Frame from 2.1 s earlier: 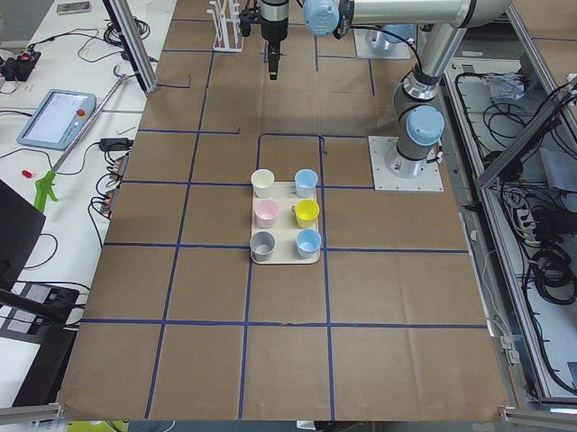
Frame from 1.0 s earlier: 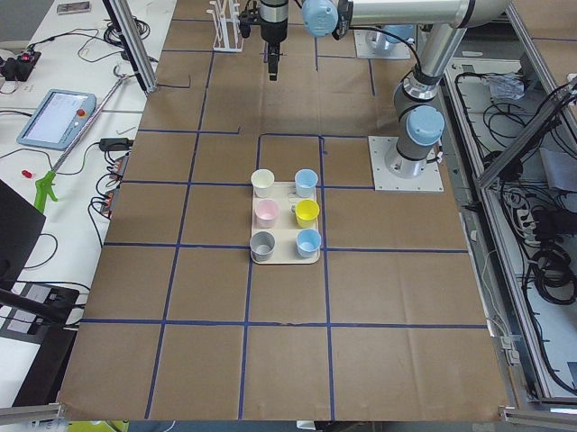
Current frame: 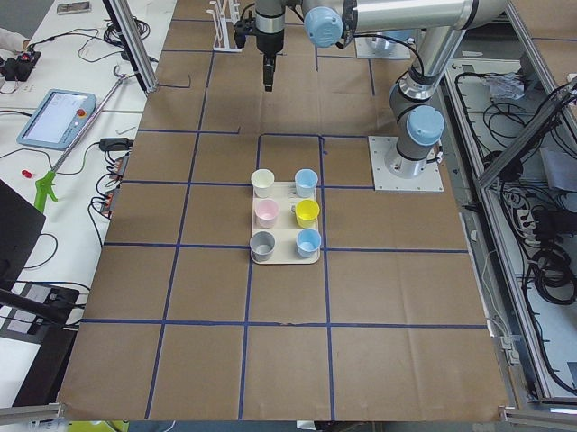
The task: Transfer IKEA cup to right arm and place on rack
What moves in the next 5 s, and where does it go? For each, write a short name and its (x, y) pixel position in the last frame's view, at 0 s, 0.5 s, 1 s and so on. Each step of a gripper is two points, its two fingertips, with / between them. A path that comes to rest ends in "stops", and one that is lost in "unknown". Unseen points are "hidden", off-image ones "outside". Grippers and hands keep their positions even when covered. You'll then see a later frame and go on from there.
cream cup: (262, 183) (262, 183) (262, 183) (262, 183) (262, 183) (262, 183) (263, 185) (264, 188) (259, 165) (250, 120) (240, 75)
robot's left gripper: (268, 94)/(270, 75) (265, 124)/(267, 103) (258, 145)/(260, 124) (257, 164)/(261, 145) (265, 179)/(267, 159) (267, 183)/(269, 163) (266, 184)/(267, 167) (264, 180)/(264, 179) (253, 163)/(253, 162) (243, 114)/(243, 114) (244, 64)/(244, 63)
robot's right gripper: outside outside outside (285, 0)/outside (285, 1)/outside (285, 1)/outside (285, 1)/outside (285, 1)/outside (284, 1)/outside (276, 1)/outside (261, 1)/outside

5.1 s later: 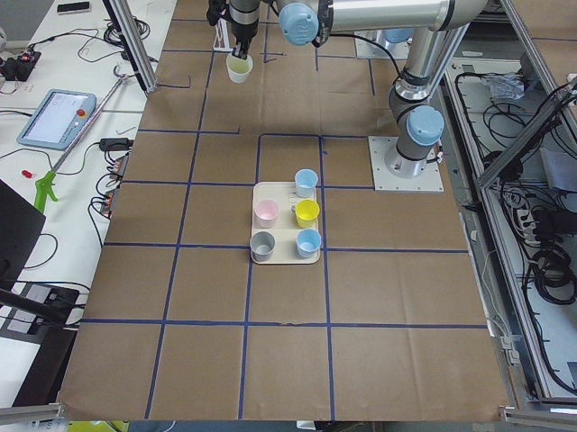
cream cup: (239, 68) (242, 51) (245, 33) (254, 29) (263, 26) stops
robot's left gripper: (245, 57)/(245, 56) (243, 22)/(243, 22) (256, 26)/(256, 25) (273, 23)/(273, 23) (275, 22)/(276, 22) (275, 22)/(276, 22) (275, 22)/(276, 21) (275, 22)/(276, 21) (275, 22)/(276, 22) (275, 21)/(276, 21) (271, 23)/(279, 17)
robot's right gripper: (259, 2)/outside outside/(260, 4) outside/(266, 8) outside/(272, 19) (264, 9)/(278, 28) (263, 17)/(278, 35) (259, 16)/(274, 35) (257, 17)/(272, 35) (256, 19)/(271, 36) (256, 21)/(267, 35) (256, 20)/(267, 34)

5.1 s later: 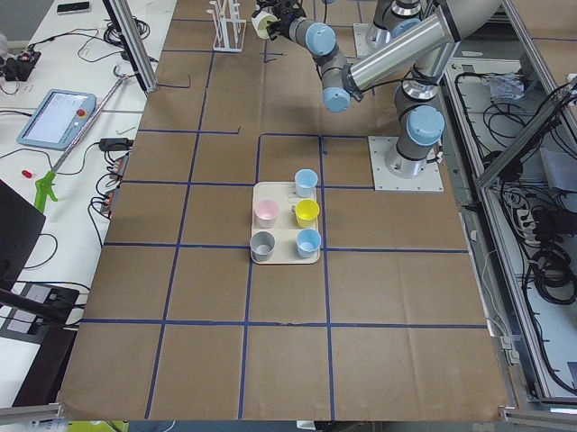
cream cup: (263, 25) (255, 18) (248, 11) hidden hidden hidden hidden (206, 3) (210, 13) (212, 19) (212, 19)
robot's left gripper: (270, 24)/(280, 16) (261, 32)/(280, 16) (246, 55)/(260, 35) (239, 80)/(245, 59) (265, 84)/(265, 65) (280, 79)/(279, 61) (288, 90)/(286, 72) (306, 126)/(305, 106) (315, 153)/(315, 132) (311, 164)/(311, 143) (306, 175)/(306, 155)
robot's right gripper: (256, 20)/(267, 34) (253, 17)/(263, 31) outside/(241, 12) outside outside outside outside (202, 1)/outside (207, 6)/outside stops

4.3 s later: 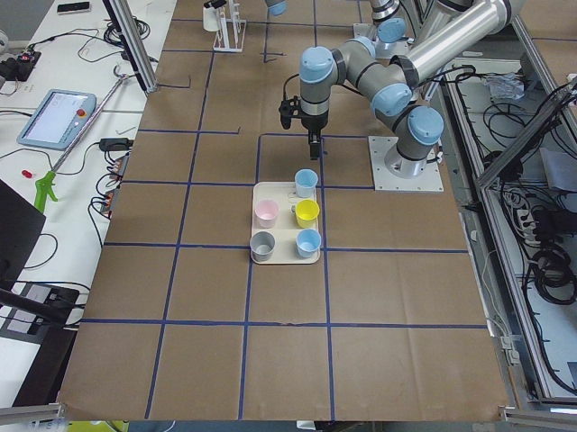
light blue cup: (306, 183) (306, 183) (306, 183) (306, 183) (306, 185) (286, 163) (263, 136) (241, 106) (231, 56) (233, 36) (243, 33)
robot's left gripper: (313, 161)/(312, 140) (307, 171)/(308, 150) (305, 181)/(306, 160) (308, 186)/(309, 166) (307, 183)/(307, 171) (297, 176)/(297, 175) (271, 151)/(272, 150) (246, 90)/(246, 90) (236, 34)/(237, 34) (240, 22)/(241, 21) (254, 29)/(254, 28)
robot's right gripper: (208, 8)/outside (208, 7)/outside outside outside outside outside outside/(259, 10) outside/(265, 15) outside/(268, 18) outside/(271, 22) (262, 3)/(274, 26)

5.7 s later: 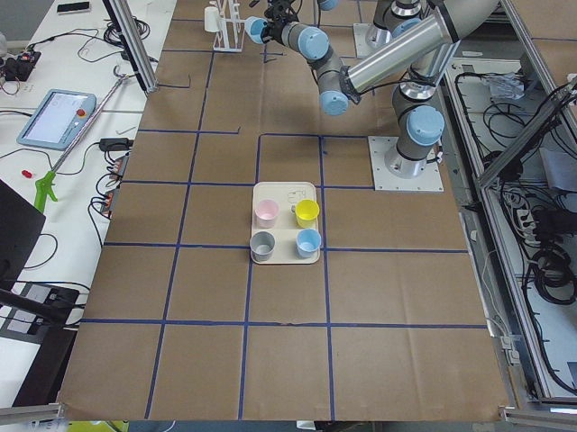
light blue cup: (256, 30) (257, 29) (258, 28) (258, 28) (258, 28) (258, 28) (258, 27) (258, 27) (250, 21) (237, 12) hidden
robot's left gripper: (267, 25)/(267, 25) (270, 24)/(270, 24) (269, 24)/(270, 23) (269, 24)/(269, 23) (269, 23)/(269, 23) (268, 23)/(269, 23) (268, 23)/(269, 23) (263, 26)/(271, 20) (254, 35)/(272, 20) (241, 48)/(259, 29) (229, 73)/(238, 51)
robot's right gripper: (253, 10)/(266, 31) (250, 13)/(264, 34) (252, 17)/(266, 37) (252, 17)/(266, 37) (249, 18)/(262, 39) (248, 19)/(261, 38) (248, 22)/(259, 37) (248, 22)/(259, 37) (244, 18)/(254, 33) (225, 0)/(233, 16) outside

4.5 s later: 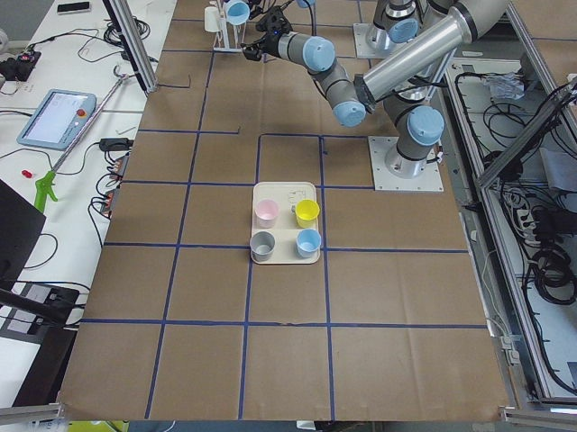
light blue cup: (237, 12) hidden hidden hidden hidden hidden hidden hidden hidden (216, 2) (216, 2)
robot's left gripper: (242, 47)/(260, 28) (228, 72)/(239, 49) (255, 80)/(256, 60) (276, 72)/(275, 54) (276, 72)/(276, 54) stops
robot's right gripper: (225, 1)/(234, 17) outside outside outside outside outside outside outside outside outside outside

